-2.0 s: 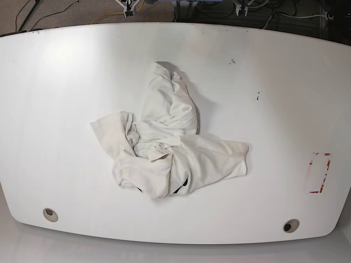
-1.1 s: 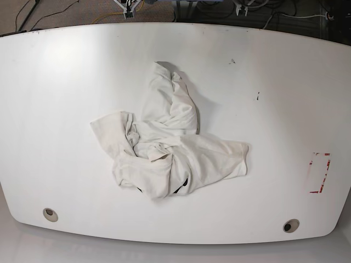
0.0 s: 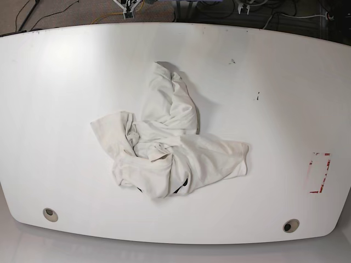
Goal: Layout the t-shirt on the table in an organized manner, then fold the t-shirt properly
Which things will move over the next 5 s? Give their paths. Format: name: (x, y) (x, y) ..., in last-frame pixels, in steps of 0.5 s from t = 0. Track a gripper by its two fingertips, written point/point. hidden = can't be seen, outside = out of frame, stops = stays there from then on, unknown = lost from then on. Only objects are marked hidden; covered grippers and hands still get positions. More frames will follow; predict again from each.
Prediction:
robot's left gripper: outside outside outside outside outside outside (299, 22)/(290, 21) (294, 50)/(276, 50) (281, 63)/(261, 61) (276, 71)/(257, 70) (277, 71)/(257, 70)
robot's right gripper: (138, 1)/(136, 1) outside outside outside outside outside (105, 22)/(102, 23) (99, 61)/(94, 61) (102, 103)/(84, 104) (111, 147)/(94, 150) (120, 162)/(104, 164)

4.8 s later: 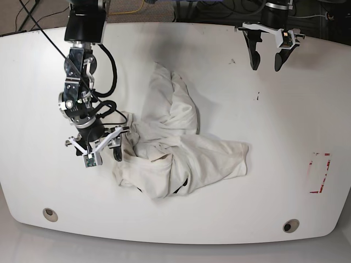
white t-shirt: (166, 143) (166, 143) (168, 143) (170, 143) (171, 143) (171, 144) (171, 145) (171, 145) (171, 147) (174, 151) (177, 155)
robot's left gripper: (277, 71)/(257, 70) (276, 71)/(257, 70) (277, 71)/(257, 70) (278, 73)/(258, 71) (273, 78)/(254, 76) (229, 92)/(210, 86) (199, 94)/(182, 86) (185, 89)/(169, 81) (180, 92)/(169, 86) (187, 95)/(185, 94) (234, 115)/(232, 114)
robot's right gripper: (118, 160)/(102, 163) (126, 160)/(111, 161) (134, 160)/(120, 160) (135, 161)/(128, 161) (129, 165)/(127, 165) (129, 165)/(127, 166) (131, 165)/(128, 165) (131, 169)/(128, 170) (130, 170)/(127, 170) (124, 171)/(122, 172) (112, 193)/(109, 193)

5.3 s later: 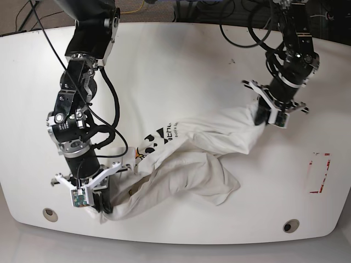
white t-shirt: (178, 158) (195, 177) (210, 222) (219, 248) (212, 214) (196, 156) (193, 130) (193, 121) (195, 119) stops
robot's left gripper: (260, 127)/(258, 127) (302, 162)/(300, 162) (332, 221)/(330, 221) outside (338, 216)/(336, 216) (312, 140)/(310, 140) (300, 93)/(298, 92) (301, 80)/(299, 80) (311, 77)/(297, 71) (320, 78)/(301, 71) (346, 82)/(327, 79)
robot's right gripper: (106, 210)/(103, 210) (96, 238)/(93, 238) outside outside outside (88, 161)/(85, 161) (93, 107)/(91, 107) (95, 99)/(93, 99) (103, 97)/(86, 97) (117, 96)/(93, 99) (158, 118)/(138, 126)

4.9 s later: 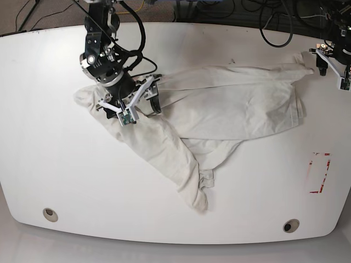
robot's left gripper: (343, 82)/(324, 78) outside/(332, 81) (350, 83)/(332, 80) (350, 83)/(331, 80) (346, 83)/(327, 80) (341, 85)/(322, 81) (316, 87)/(297, 82) (304, 81)/(284, 77) (297, 77)/(288, 75) (288, 73)/(288, 73) (313, 68)/(301, 67)
robot's right gripper: (156, 114)/(135, 122) (171, 127)/(152, 138) (173, 122)/(156, 132) (174, 126)/(156, 136) (163, 134)/(154, 139) (158, 141)/(157, 142) (153, 149)/(152, 150) (152, 150)/(150, 150) (152, 146)/(150, 146) (150, 148)/(149, 149) (149, 148)/(148, 149)

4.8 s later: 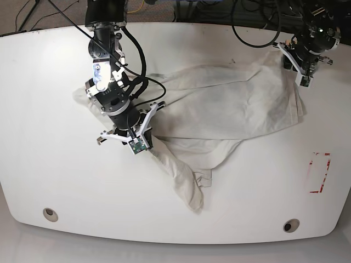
white t-shirt: (197, 113) (198, 113) (198, 113) (198, 113) (197, 113) (197, 113) (198, 118) (201, 140) (201, 188) (199, 197) (196, 195)
robot's left gripper: (296, 71)/(290, 70) (322, 75)/(307, 75) (305, 71)/(291, 69) (295, 67)/(280, 63) (287, 63)/(281, 62) (287, 67)/(286, 67) (310, 92)/(308, 91) (333, 149)/(332, 148) (348, 214)/(346, 214) outside outside
robot's right gripper: (149, 149)/(148, 149) (149, 148)/(148, 148) (150, 146)/(149, 147) (150, 146)/(149, 146) (150, 146)/(148, 147) (150, 146)/(148, 147) (132, 174)/(131, 174) (113, 215)/(112, 215) outside outside outside

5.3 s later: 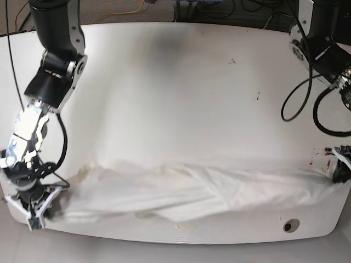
white t-shirt: (195, 195) (190, 165) (186, 135) (185, 119) (187, 115) stops
robot's left gripper: (338, 184)/(336, 184) (319, 132)/(318, 131) (325, 107)/(323, 107) (330, 97)/(329, 97) (336, 95)/(323, 93) (337, 96)/(323, 93) (345, 110)/(330, 107) outside/(336, 114) (350, 116)/(336, 114) (350, 116)/(335, 114) (347, 115)/(332, 113)
robot's right gripper: (45, 219)/(44, 219) (64, 147)/(63, 147) (68, 119)/(67, 119) (78, 100)/(77, 100) (93, 99)/(73, 101) (92, 127)/(70, 130) (120, 141)/(100, 146) (120, 120)/(100, 125) (116, 117)/(107, 119) (110, 120)/(110, 120) (109, 118)/(108, 118)

